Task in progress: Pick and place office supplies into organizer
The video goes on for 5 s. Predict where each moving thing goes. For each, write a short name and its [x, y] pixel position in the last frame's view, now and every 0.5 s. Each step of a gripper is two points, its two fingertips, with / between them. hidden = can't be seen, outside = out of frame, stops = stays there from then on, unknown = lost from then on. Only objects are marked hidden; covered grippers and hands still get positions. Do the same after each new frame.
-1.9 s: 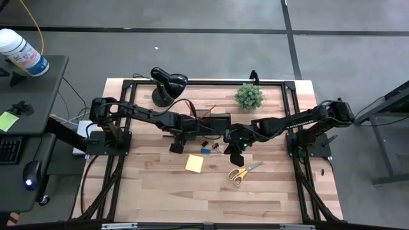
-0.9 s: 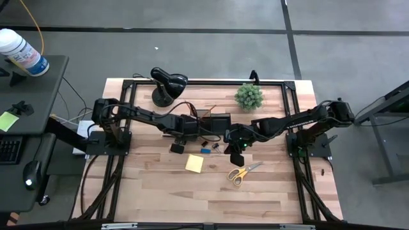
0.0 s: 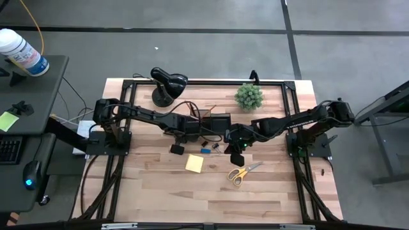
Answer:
black pen: [178, 137] hidden hidden hidden [177, 136] [177, 136] [177, 137] [177, 139] [178, 141] [174, 146] [172, 149]

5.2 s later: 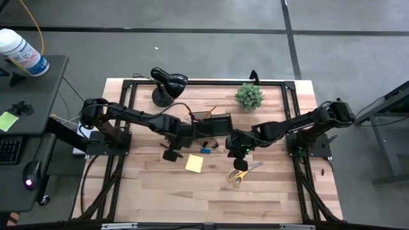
robot's left gripper: [181, 147]/[181, 147] [183, 154]/[181, 157] [181, 155]/[179, 159] [181, 157]/[179, 161] [180, 158]/[180, 158] [181, 157]/[181, 157] [183, 155]/[183, 155] [170, 160]/[169, 161] [174, 159]/[171, 163] [177, 162]/[175, 165] [176, 164]/[176, 164]

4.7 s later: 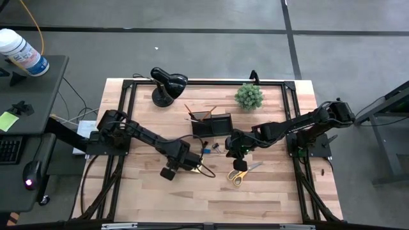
black pen: hidden [167, 157] [165, 158] [164, 159] [164, 159] [164, 159] [164, 159] [164, 159] [164, 159] [162, 164] [160, 168]
robot's left gripper: [177, 163]/[175, 165] [176, 164]/[176, 164] [176, 164]/[175, 164] [174, 163]/[174, 163] [173, 164]/[173, 164] [173, 165]/[173, 165] [174, 163]/[172, 167] [173, 163]/[170, 168] [172, 163]/[170, 167] [173, 168]/[172, 169] [169, 172]/[168, 175]

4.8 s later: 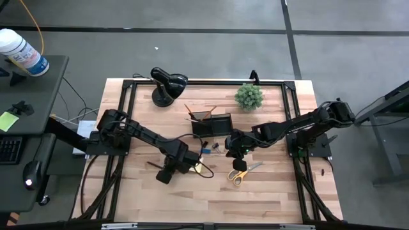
black pen: [160, 167] [159, 168] [159, 168] [161, 166] [161, 166] [161, 165] [161, 166] [161, 166] [162, 166] [165, 164] [175, 156]
robot's left gripper: [170, 172]/[168, 174] [169, 174]/[169, 174] [168, 174]/[168, 174] [169, 171]/[169, 171] [170, 168]/[169, 170] [167, 168]/[166, 170] [168, 169]/[167, 171] [169, 168]/[168, 170] [169, 168]/[169, 169] [170, 167]/[170, 167] [181, 160]/[181, 160]
robot's right gripper: [226, 157]/[226, 156] [226, 157]/[226, 156] [226, 157]/[226, 156] [226, 157]/[226, 156] [226, 157]/[226, 156] [225, 156]/[225, 156] [225, 156]/[225, 156] [225, 156]/[225, 155] [225, 156]/[225, 155] [229, 156]/[229, 155] [234, 154]/[234, 154]

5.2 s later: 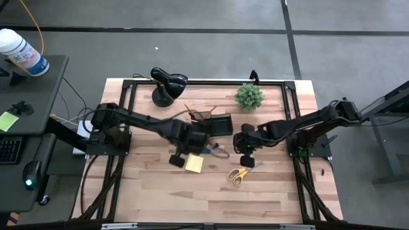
robot's left gripper: [188, 150]/[188, 150] [209, 113]/[209, 113] [220, 109]/[220, 109] [223, 107]/[223, 107] [219, 105]/[219, 105] [216, 110]/[216, 110] [216, 112]/[216, 112] [215, 111]/[216, 113] [216, 114]/[217, 116] [214, 117]/[215, 119] [211, 120]/[212, 122]

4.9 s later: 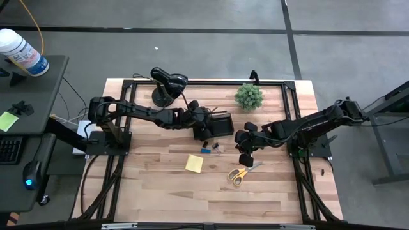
robot's left gripper: [211, 120]/[212, 122] [204, 118]/[205, 122] [197, 122]/[198, 127] [174, 148]/[174, 153] [162, 154]/[163, 158] [163, 153]/[164, 158] [164, 152]/[164, 157] [165, 153]/[166, 158] stops
robot's right gripper: [235, 148]/[236, 148] [235, 148]/[236, 148] [244, 165]/[244, 165] [237, 170]/[237, 169] [231, 170]/[229, 164] [231, 170]/[229, 165] [231, 171]/[229, 166] [231, 169]/[228, 165] [231, 172]/[228, 167] [232, 173]/[229, 169] [233, 176]/[229, 171]

